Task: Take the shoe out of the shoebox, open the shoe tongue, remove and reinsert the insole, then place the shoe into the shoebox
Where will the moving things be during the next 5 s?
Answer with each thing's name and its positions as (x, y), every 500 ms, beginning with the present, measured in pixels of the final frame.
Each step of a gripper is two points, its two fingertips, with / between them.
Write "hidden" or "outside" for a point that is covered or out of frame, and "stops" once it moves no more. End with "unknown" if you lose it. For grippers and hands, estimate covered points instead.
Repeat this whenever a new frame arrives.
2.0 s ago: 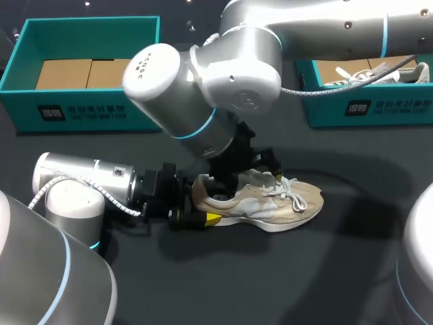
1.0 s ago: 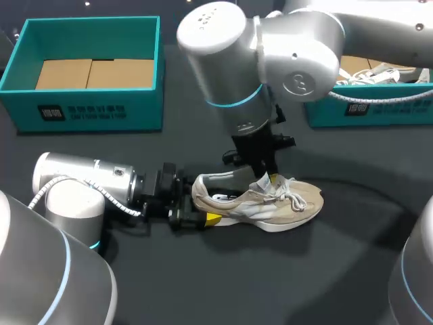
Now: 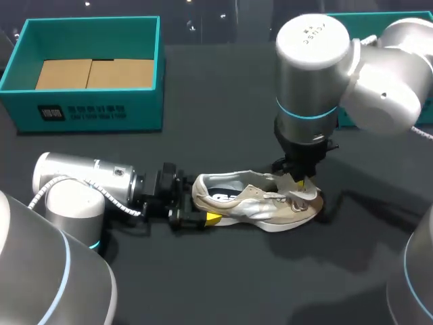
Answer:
robot's right gripper: (301, 183)/(302, 183) (309, 188)/(325, 184) (310, 167)/(328, 162) (289, 147)/(297, 140) (260, 157)/(260, 157) (239, 168)/(239, 168) (239, 171)/(239, 171) (233, 177)/(233, 177) (223, 186)/(223, 186) (228, 193)/(228, 193) (248, 194)/(249, 190)

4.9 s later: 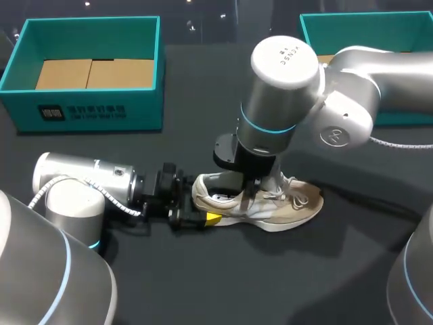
black insole with white logo: (257, 204) (257, 204) (257, 204) (258, 201) (258, 196) (252, 191) (235, 189) (233, 187) (230, 186) (226, 183) (219, 179)
robot's right gripper: (245, 191)/(245, 191) (253, 203)/(255, 192) (253, 210)/(254, 201) (253, 207)/(253, 205) (262, 196)/(261, 194) (251, 186)/(250, 184) (230, 185)/(230, 183) (230, 184)/(226, 174) (223, 186)/(219, 177) (220, 190)/(218, 186) (208, 182)/(208, 181)

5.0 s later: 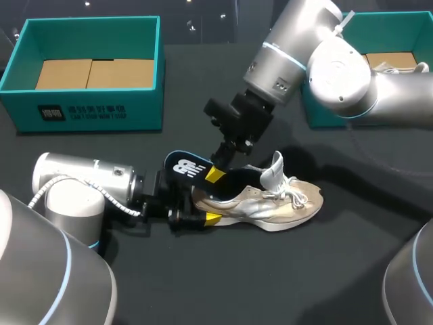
black insole with white logo: (219, 179) (211, 163) (222, 143) (236, 136) (259, 136) (277, 141) (290, 150) (299, 157) (309, 163) (311, 162) (312, 158)
robot's left gripper: (221, 190)/(221, 217) (221, 190)/(221, 217) (221, 190)/(221, 217) (221, 190)/(221, 217) (221, 190)/(221, 217) (221, 190)/(221, 217) (221, 190)/(221, 217) (221, 190)/(221, 217) (219, 190)/(218, 218) (210, 187)/(210, 217) (195, 182)/(195, 211)
robot's right gripper: (208, 182)/(208, 181) (199, 172)/(198, 171) (213, 152)/(212, 151) (223, 122)/(222, 121) (239, 126)/(239, 125) (263, 130)/(263, 129) (282, 144)/(281, 143) (297, 152)/(297, 151) (298, 153)/(298, 152) (299, 153)/(298, 152) (303, 147)/(303, 146)

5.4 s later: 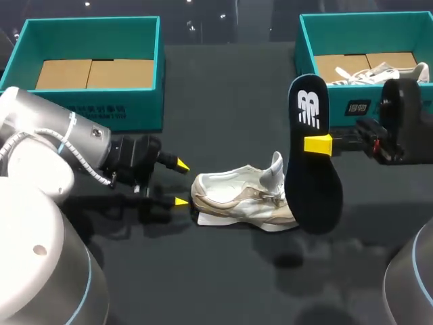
beige and white sneaker: (257, 201) (257, 201) (257, 201) (257, 201) (257, 201) (257, 201) (257, 201) (255, 200) (251, 195) (244, 183) (237, 180)
robot's left gripper: (187, 175)/(186, 204) (186, 171)/(185, 202) (189, 164)/(186, 195) (197, 163)/(193, 194) (204, 161)/(200, 192) (227, 151)/(225, 182) (247, 163)/(247, 184) (250, 181)/(250, 187) (249, 178)/(249, 179) (246, 170)/(246, 171) (241, 165)/(240, 165)

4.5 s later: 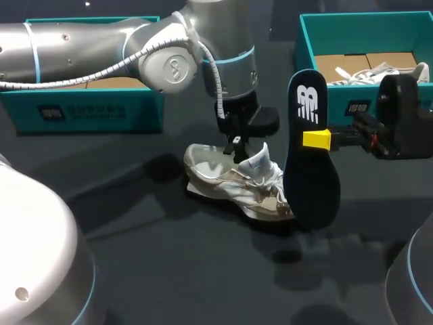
beige and white sneaker: (244, 183) (237, 180) (229, 180) (227, 189) (237, 196) (242, 198) stops
robot's left gripper: (246, 170)/(246, 171) (241, 165)/(240, 165) (235, 167)/(234, 167) (236, 178)/(235, 178) (246, 186)/(245, 186) (252, 191)/(252, 191) (271, 187)/(253, 187) (282, 150)/(245, 158) (276, 134)/(241, 146) (270, 122)/(239, 138) (277, 95)/(257, 118)

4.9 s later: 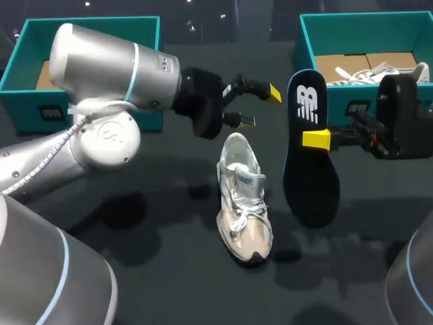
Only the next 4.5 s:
black insole with white logo: (311, 150) (311, 148) (315, 125) (319, 104) (310, 102) (301, 99) (291, 96) (284, 94) stops
robot's left gripper: (278, 101)/(255, 122) (266, 74)/(257, 101) (261, 70)/(257, 100) (260, 69)/(255, 100) (261, 70)/(256, 101) (272, 68)/(266, 100) (275, 78)/(270, 105) (276, 87)/(274, 100) (279, 89)/(276, 99) (280, 95)/(279, 97)
robot's right gripper: (301, 139)/(301, 138) (302, 137)/(302, 136) (311, 101)/(311, 101) (310, 86)/(310, 86) (305, 80)/(304, 81) (291, 76)/(291, 77) (276, 72)/(276, 74) (271, 73)/(271, 75) (269, 76)/(269, 77) (272, 74)/(272, 81)

